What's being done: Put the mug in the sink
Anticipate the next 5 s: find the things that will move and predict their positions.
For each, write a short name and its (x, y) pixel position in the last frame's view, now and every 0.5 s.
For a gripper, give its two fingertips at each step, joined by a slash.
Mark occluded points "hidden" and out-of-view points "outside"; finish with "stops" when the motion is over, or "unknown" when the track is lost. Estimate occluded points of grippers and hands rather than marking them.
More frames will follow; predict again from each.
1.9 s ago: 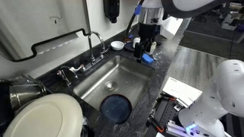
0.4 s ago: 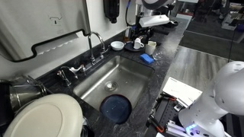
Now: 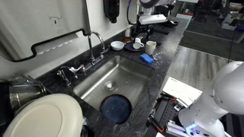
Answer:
gripper: (146, 41)/(134, 42) (148, 37)/(140, 39) (151, 34)/(144, 37) (150, 33)/(144, 37) (147, 32)/(140, 35) (150, 32)/(144, 37) (155, 37)/(148, 41) (155, 41)/(148, 46) (149, 44)/(144, 48) (147, 41)/(142, 45) (152, 39)/(147, 44)

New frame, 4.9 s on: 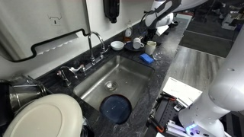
cream mug: (151, 48) (151, 48) (151, 48) (150, 47) (150, 46) (148, 44) (146, 44) (148, 51) (144, 60) (140, 65) (134, 67)
gripper: (151, 39)/(146, 44) (153, 41)/(148, 45) (152, 44)/(148, 48) (150, 46)/(149, 48) (150, 47)/(150, 48) (146, 44)/(145, 44) (143, 42)/(143, 43) (148, 50)/(148, 50) (145, 59)/(145, 60) (142, 66)/(142, 67) (137, 68)/(137, 69)

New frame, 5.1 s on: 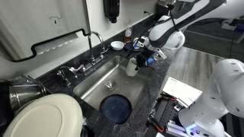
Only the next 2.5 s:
cream mug: (133, 67) (130, 68) (130, 68) (129, 71) (130, 73) (130, 74)
gripper: (136, 68)/(136, 69) (132, 70)/(132, 70) (131, 70)/(132, 71) (131, 74)/(131, 75) (132, 77)/(132, 78) (130, 72)/(130, 77)

